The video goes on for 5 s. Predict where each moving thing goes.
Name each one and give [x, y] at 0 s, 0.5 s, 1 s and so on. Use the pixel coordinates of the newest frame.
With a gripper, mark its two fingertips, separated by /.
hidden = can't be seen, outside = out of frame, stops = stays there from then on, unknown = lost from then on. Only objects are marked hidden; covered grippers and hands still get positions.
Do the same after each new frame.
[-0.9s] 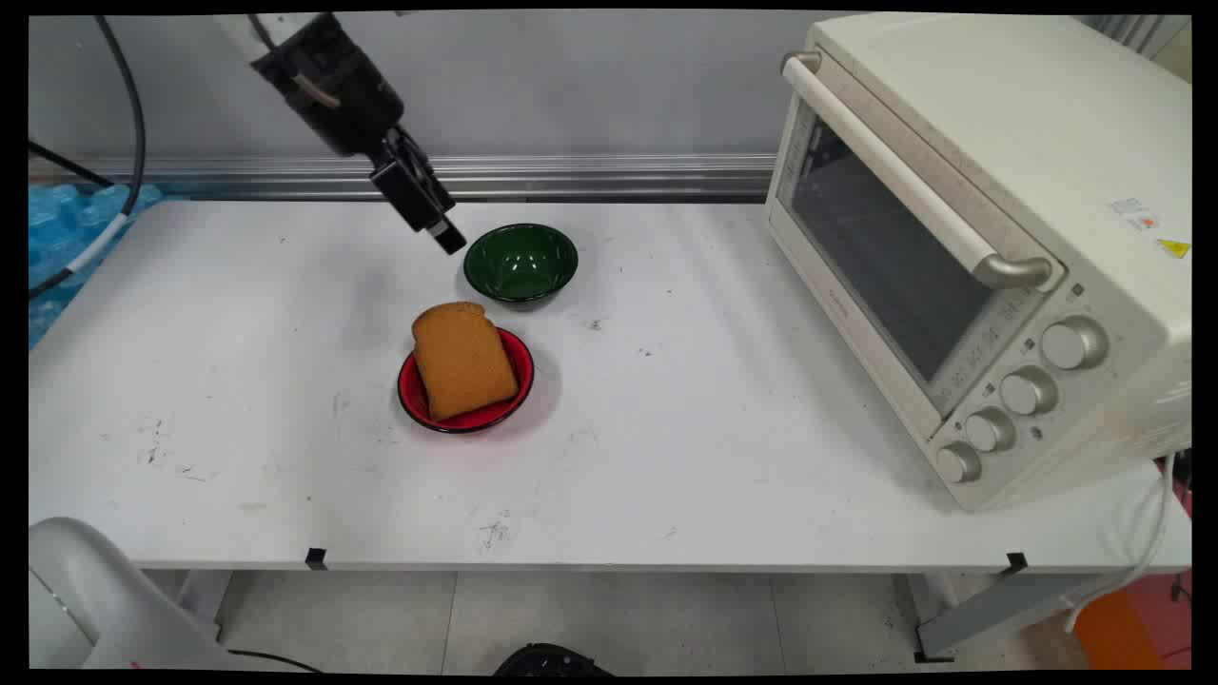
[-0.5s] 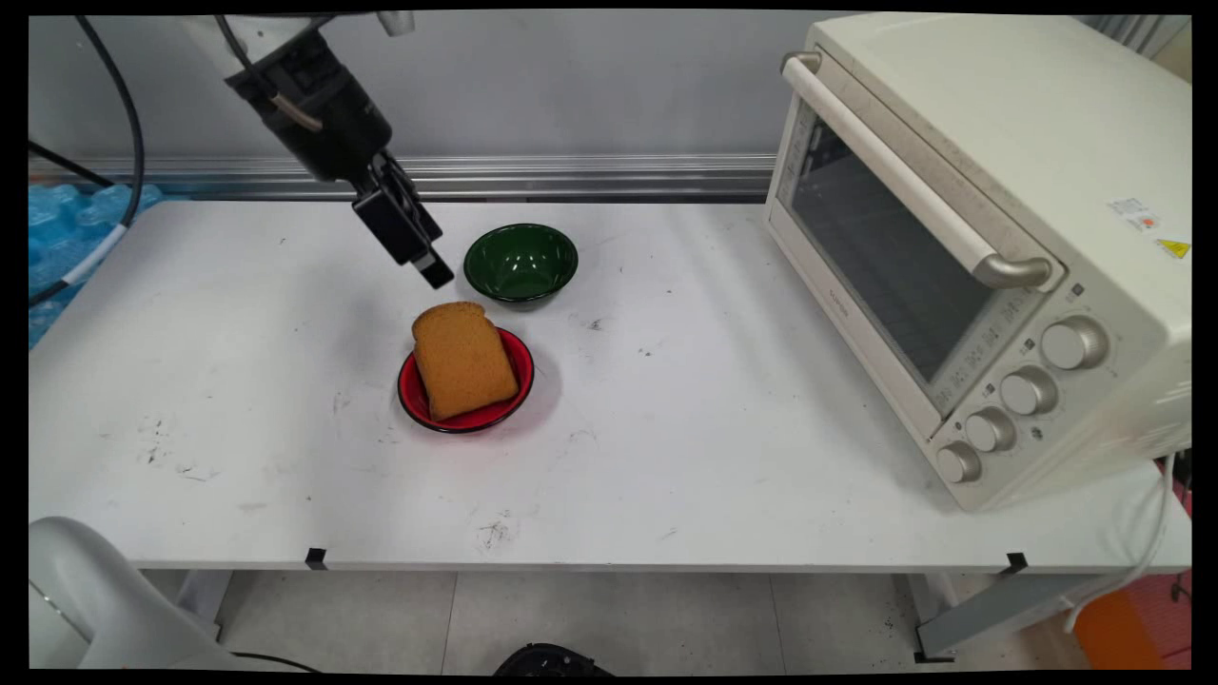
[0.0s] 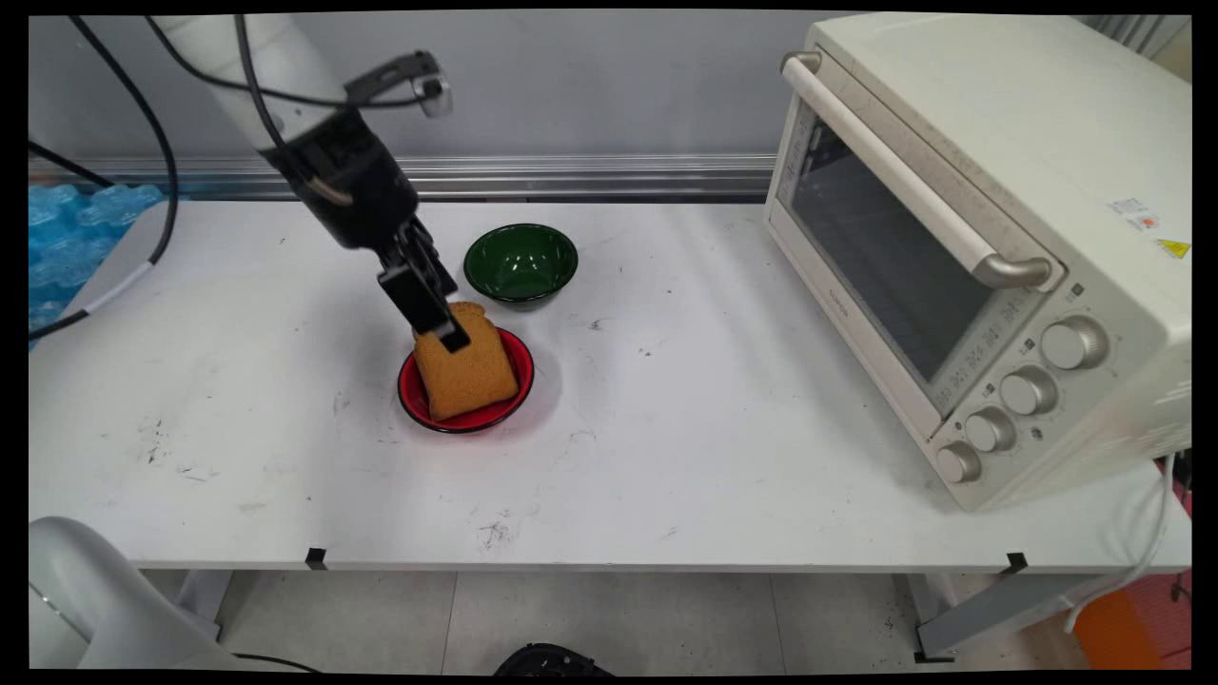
black robot gripper: [455, 350]/[464, 344] [481, 345]/[490, 340] [520, 314]/[529, 308] [578, 244]/[588, 237] [654, 186]/[663, 178] [740, 145]/[749, 138] [792, 127]/[801, 120] [843, 126]/[855, 118] [874, 126]/[886, 118] [885, 129]/[896, 122] [883, 139]/[894, 131]

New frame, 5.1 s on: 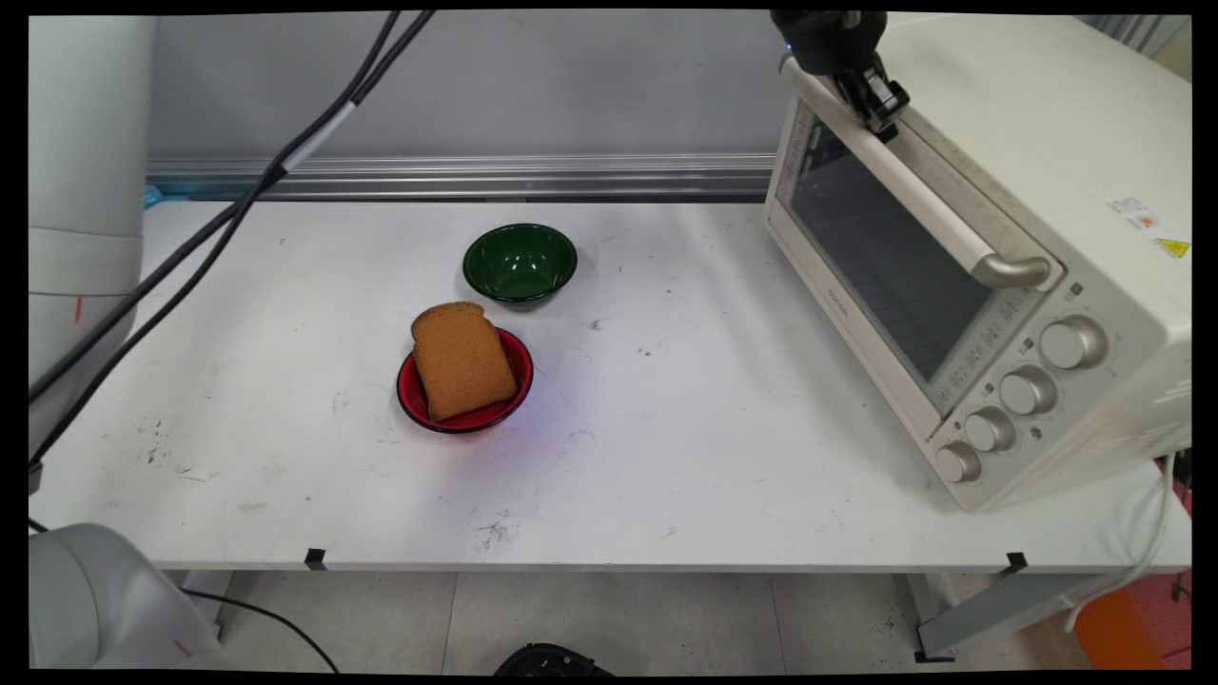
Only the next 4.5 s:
toaster oven door: [891, 238] [882, 240] [868, 247] [852, 255] [840, 263] [829, 270] [815, 279] [800, 289] [788, 298] [777, 305]
black robot gripper: [883, 143]/[894, 135] [874, 155]/[883, 148] [847, 175]/[856, 167] [825, 202]/[834, 194] [807, 221]/[817, 213] [787, 235]/[798, 228] [759, 250]/[769, 244] [729, 265]/[739, 258] [707, 280]/[718, 272] [690, 291]/[702, 283]

